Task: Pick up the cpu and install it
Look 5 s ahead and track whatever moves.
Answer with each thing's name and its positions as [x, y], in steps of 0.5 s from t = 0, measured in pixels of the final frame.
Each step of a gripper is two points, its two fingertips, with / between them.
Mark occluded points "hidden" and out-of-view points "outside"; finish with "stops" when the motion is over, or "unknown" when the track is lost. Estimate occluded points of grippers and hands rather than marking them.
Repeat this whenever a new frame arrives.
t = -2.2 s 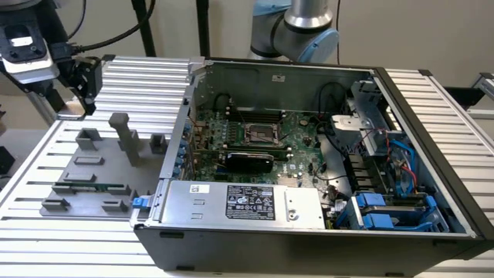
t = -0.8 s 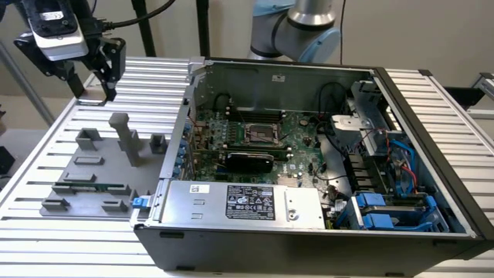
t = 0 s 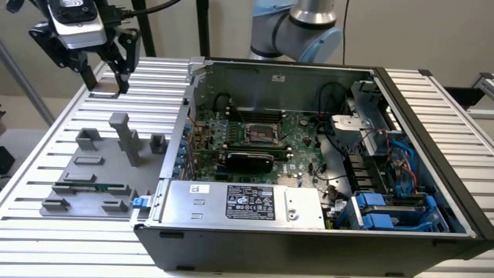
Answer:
square silver CPU: [106, 90] [115, 85] [124, 81] [134, 78] [145, 76] [157, 75] [170, 74] [184, 73] [198, 72] [212, 72] [225, 71]
gripper: [125, 92]/[97, 90] [133, 87]/[105, 86] [142, 84]/[114, 82] [152, 82]/[125, 80] [163, 80]/[135, 78] [174, 79]/[147, 77] [186, 78]/[159, 76] [199, 77]/[172, 76] [213, 77]/[186, 75] [226, 76]/[199, 74] [239, 75]/[213, 74]

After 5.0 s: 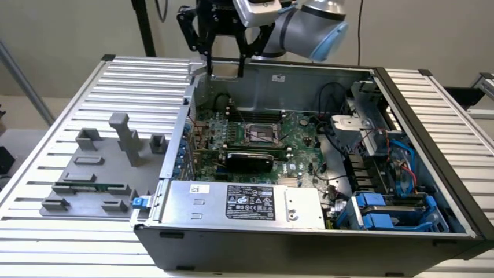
square silver CPU: [225, 71] [238, 72] [252, 73] [260, 74] [266, 75] [267, 76] [269, 77] [271, 77] [272, 79] stops
gripper: [239, 75]/[213, 74] [252, 75]/[226, 74] [264, 77]/[239, 75] [274, 78]/[249, 77] [277, 79]/[253, 77] [278, 79]/[255, 78] [279, 80]/[257, 78] [282, 81]/[260, 80] [284, 84]/[263, 83] stops

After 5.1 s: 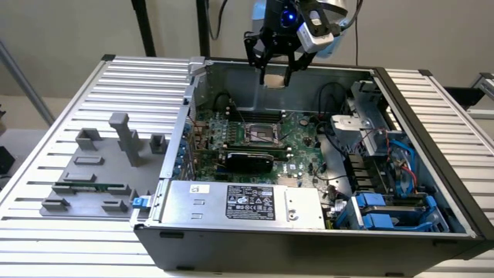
square silver CPU: [274, 81] [274, 81] [274, 82] [274, 85] [273, 88] [273, 90] [272, 93] [272, 96] [272, 97] stops
gripper: [284, 85]/[263, 83] [284, 85]/[263, 83] [284, 86]/[263, 84] [284, 89]/[263, 86] [284, 92]/[263, 88] [283, 96]/[263, 91] [283, 99]/[264, 92] [283, 101]/[264, 94] [282, 104]/[265, 96] stops

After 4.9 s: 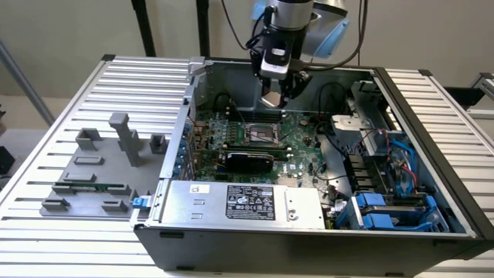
square silver CPU: [272, 100] [272, 101] [271, 101] [271, 102] [272, 103] [272, 104] [272, 106] [273, 107] [274, 108] [274, 109] [274, 113]
gripper: [282, 107]/[266, 97] [281, 108]/[267, 98] [281, 109]/[268, 98] [280, 111]/[269, 99] [280, 112]/[270, 100] [279, 113]/[271, 100] [278, 114]/[271, 101] [277, 115]/[272, 102] [276, 116]/[273, 103] [276, 119]/[274, 105] [276, 123]/[274, 109]

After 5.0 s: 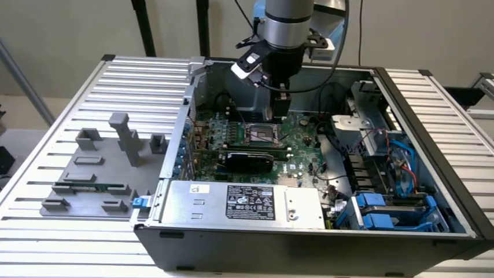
square silver CPU: [274, 113] [270, 117] [267, 120] [266, 122] [265, 124] [264, 127] [264, 129] stops
gripper: [276, 123]/[274, 109] [271, 126]/[269, 113] [269, 129]/[267, 116] [268, 132]/[267, 118] [267, 133]/[266, 120] [266, 136]/[265, 122] [265, 138]/[264, 125] stops

